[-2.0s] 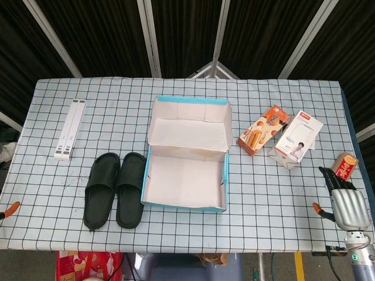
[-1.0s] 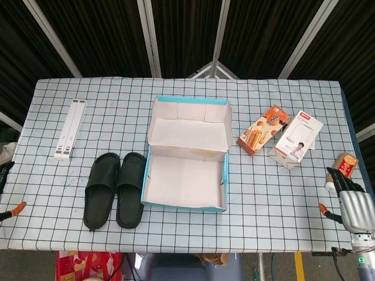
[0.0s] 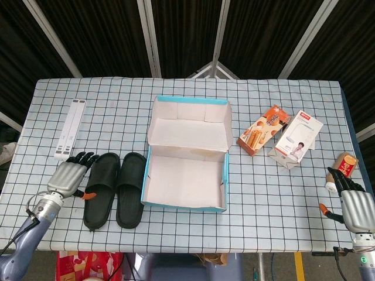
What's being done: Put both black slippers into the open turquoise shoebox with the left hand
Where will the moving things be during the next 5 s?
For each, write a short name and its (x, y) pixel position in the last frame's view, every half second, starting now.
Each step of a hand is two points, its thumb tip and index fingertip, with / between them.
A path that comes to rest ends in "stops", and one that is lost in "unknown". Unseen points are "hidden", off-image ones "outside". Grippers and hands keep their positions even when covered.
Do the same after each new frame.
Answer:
black slipper: (101, 191) (101, 191) (101, 191) (101, 192) (97, 191) (79, 177) (123, 142) (179, 160) (183, 158) (181, 157) (188, 158)
left robot hand: (96, 194)/(98, 155) (99, 191)/(102, 154) (103, 188)/(107, 155) (105, 186)/(109, 158) (100, 183)/(107, 159) (85, 174)/(91, 147) (122, 156)/(158, 139) (175, 173)/(211, 172) (180, 167)/(213, 165) (179, 166)/(211, 162) (186, 167)/(217, 164)
right robot hand: (320, 204)/(328, 167) (320, 204)/(328, 167) (320, 203)/(329, 167) (322, 203)/(331, 167) (323, 203)/(332, 167) (323, 204)/(333, 167) (326, 204)/(337, 167) (329, 205)/(342, 169) (331, 205)/(345, 169) stops

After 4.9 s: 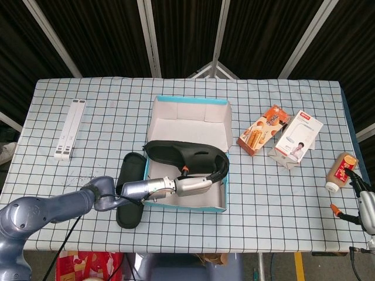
black slipper: (187, 158) (192, 160) (191, 162) (189, 165) (187, 165) (190, 164) (195, 168) (197, 174) (196, 175) (196, 178) (196, 180)
left robot hand: (186, 167)/(217, 164) (189, 169)/(221, 167) (189, 170)/(220, 168) (188, 173)/(219, 170) (186, 174)/(216, 167) (190, 172)/(220, 165) (194, 171)/(224, 167) (195, 170)/(228, 170) (192, 167)/(222, 164) (189, 165)/(218, 158) (169, 169)/(196, 149)

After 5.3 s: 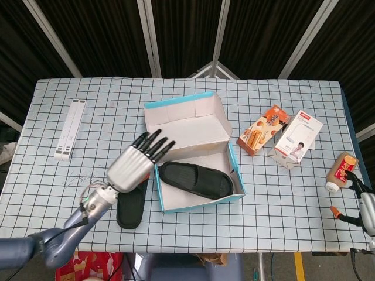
black slipper: (132, 191) (132, 191) (132, 191) (132, 191) (132, 191) (130, 192) (121, 187) (148, 167) (177, 148) (192, 160) (201, 174)
left robot hand: (150, 173)/(175, 142) (117, 187)/(132, 149) (118, 190)/(130, 155) (125, 188)/(136, 157) (129, 187)/(141, 159) (127, 185)/(140, 161) (121, 179)/(133, 156) (146, 166)/(162, 144) (173, 153)/(195, 132) (192, 162)/(213, 141) (203, 173)/(223, 149)

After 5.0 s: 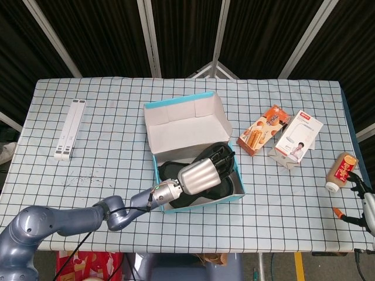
black slipper: (196, 180) (194, 182) (192, 184) (191, 184) (191, 184) (191, 186) stops
black slipper: (201, 174) (198, 179) (193, 182) (191, 184) (191, 184) (192, 186) stops
open turquoise shoebox: (192, 152) (190, 154) (188, 156) (187, 156) (187, 156) (183, 159) (178, 162) stops
left robot hand: (203, 173)/(223, 149) (200, 177)/(219, 152) (196, 179)/(212, 156) (194, 180)/(210, 159) (194, 181)/(209, 159) (197, 186)/(216, 160) (199, 192)/(219, 164) (198, 190)/(213, 160) (200, 189)/(216, 155) (192, 188)/(205, 162) (180, 186)/(186, 172)

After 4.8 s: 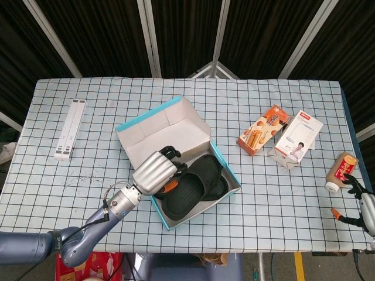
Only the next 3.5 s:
left robot hand: (178, 182)/(185, 170) (183, 191)/(187, 175) (189, 199)/(195, 182) (189, 199)/(195, 183) (189, 198)/(195, 183) (190, 196)/(196, 183) (186, 197)/(193, 181) (181, 201)/(191, 182)

